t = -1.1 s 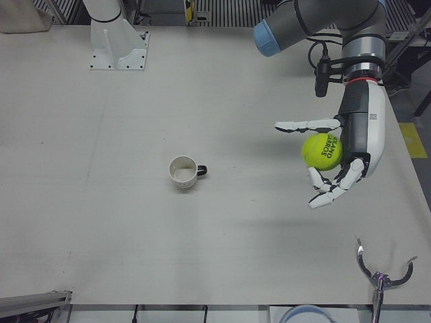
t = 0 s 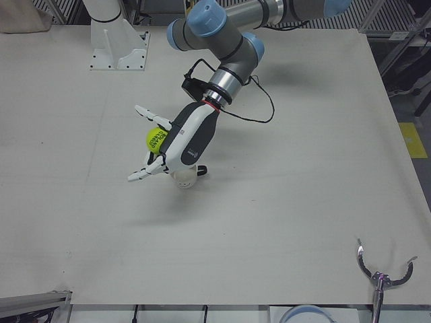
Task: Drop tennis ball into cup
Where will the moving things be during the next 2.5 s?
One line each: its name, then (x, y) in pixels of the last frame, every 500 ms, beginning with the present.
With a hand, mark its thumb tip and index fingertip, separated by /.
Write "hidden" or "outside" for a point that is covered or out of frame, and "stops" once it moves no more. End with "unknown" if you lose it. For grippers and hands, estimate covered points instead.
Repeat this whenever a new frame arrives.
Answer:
yellow tennis ball: (159, 141) (157, 141) (168, 155) (179, 168) (185, 175) (185, 175)
five-fingered robot hand: (136, 108)/(129, 179) (133, 114)/(129, 178) (136, 120)/(137, 187) (140, 125)/(146, 195) (176, 138)/(203, 218) (243, 159)/(308, 255)

